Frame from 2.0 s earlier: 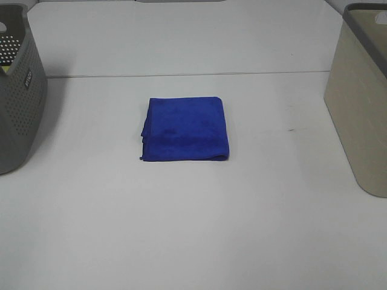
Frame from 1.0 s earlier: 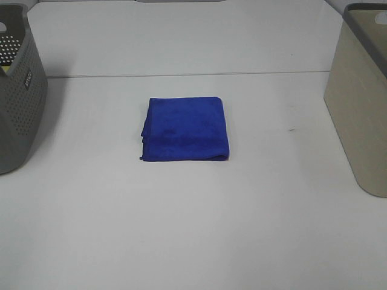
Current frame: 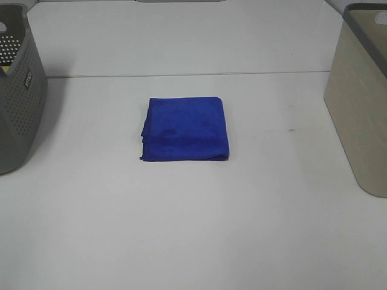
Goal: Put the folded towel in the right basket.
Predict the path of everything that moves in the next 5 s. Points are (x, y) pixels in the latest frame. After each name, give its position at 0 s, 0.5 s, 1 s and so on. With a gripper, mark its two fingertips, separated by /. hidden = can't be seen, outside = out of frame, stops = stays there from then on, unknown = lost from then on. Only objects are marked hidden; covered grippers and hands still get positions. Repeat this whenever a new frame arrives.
black robot gripper: outside outside outside outside outside outside outside (221, 5)/(250, 24) (197, 93)/(222, 102) (198, 108)/(229, 117) (203, 119)/(236, 126)

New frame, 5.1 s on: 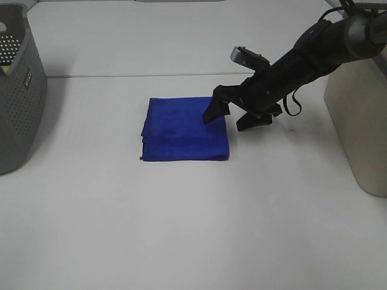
folded blue towel: (185, 129) (171, 129) (153, 128) (151, 129) (170, 118) (223, 99) (292, 78) (361, 57) hidden hidden hidden
black robot gripper: (204, 121)/(238, 128) (180, 130)/(212, 136) (165, 141)/(183, 143) (175, 146)/(179, 147) (185, 108)/(190, 109) outside outside outside outside outside outside

